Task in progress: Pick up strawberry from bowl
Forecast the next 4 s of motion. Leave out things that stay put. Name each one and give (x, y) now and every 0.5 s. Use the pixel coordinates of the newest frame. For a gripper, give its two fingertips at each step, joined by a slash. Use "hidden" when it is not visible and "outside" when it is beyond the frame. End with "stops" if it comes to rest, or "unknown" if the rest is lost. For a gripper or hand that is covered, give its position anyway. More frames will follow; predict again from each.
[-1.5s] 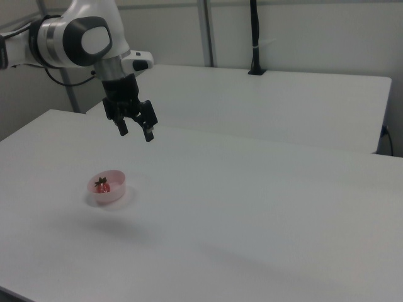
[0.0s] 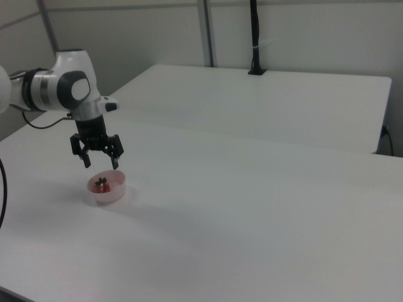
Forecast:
red strawberry: (103, 187) (103, 187) (103, 188) (104, 188) (129, 178) (156, 166) (185, 173) (215, 199) (233, 214)
gripper: (115, 168)/(90, 167) (117, 179)/(93, 179) (116, 187)/(94, 189) (113, 189)/(101, 190) (114, 178)/(103, 179) (135, 145)/(123, 145) (215, 184)/(202, 183) (242, 211)/(227, 210) (244, 178)/(214, 176)

